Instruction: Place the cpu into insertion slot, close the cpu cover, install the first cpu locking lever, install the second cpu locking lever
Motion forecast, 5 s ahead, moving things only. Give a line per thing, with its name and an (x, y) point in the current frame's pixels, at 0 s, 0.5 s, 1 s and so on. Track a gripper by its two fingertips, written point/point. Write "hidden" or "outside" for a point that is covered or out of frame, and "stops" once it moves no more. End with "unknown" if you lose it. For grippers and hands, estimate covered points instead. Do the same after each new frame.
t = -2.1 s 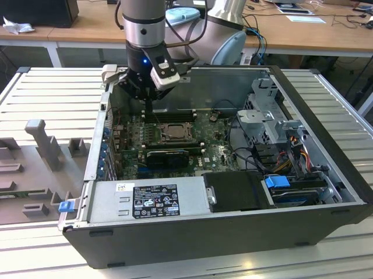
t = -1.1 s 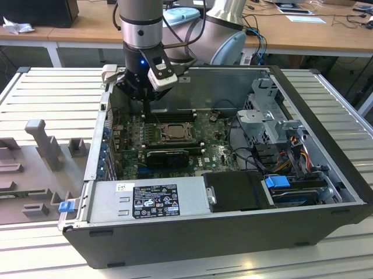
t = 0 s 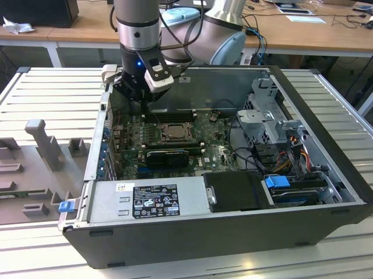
first metal cpu locking lever: (159, 121) (159, 121) (159, 121) (159, 121) (159, 120) (164, 120) (172, 119) stops
gripper: (145, 113)/(144, 113) (145, 113)/(144, 113) (145, 112)/(144, 112) (146, 110)/(146, 110) (148, 110)/(148, 110) (159, 111)/(159, 111) (170, 111)/(169, 111) (171, 113)/(171, 113) (172, 115)/(172, 115) (174, 115)/(174, 115) (178, 115)/(178, 115)

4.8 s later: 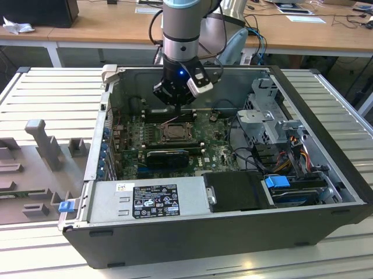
gripper: (177, 115)/(176, 115) (179, 117)/(179, 117) (180, 119)/(180, 119) (181, 120)/(180, 120) (181, 121)/(180, 121) (181, 122)/(180, 122) (181, 121)/(180, 121) (180, 119)/(180, 119) stops

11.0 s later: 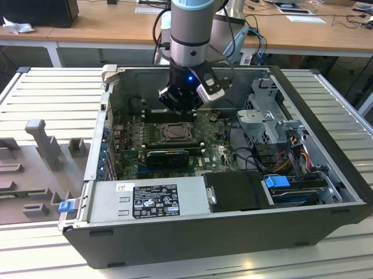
gripper: (183, 121)/(183, 121) (183, 123)/(183, 123) (183, 127)/(183, 127) (183, 131)/(183, 131) (183, 133)/(183, 133) (183, 133)/(183, 133) (183, 134)/(183, 134) (182, 134)/(182, 134) (179, 135)/(179, 135) (178, 136)/(178, 136) (175, 138)/(175, 138)

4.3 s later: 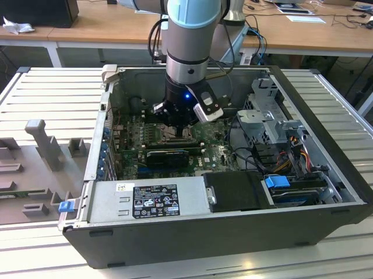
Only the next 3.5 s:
gripper: (179, 135)/(178, 135) (175, 137)/(175, 137) (172, 140)/(172, 140) (168, 140)/(168, 140) (163, 139)/(162, 139) stops

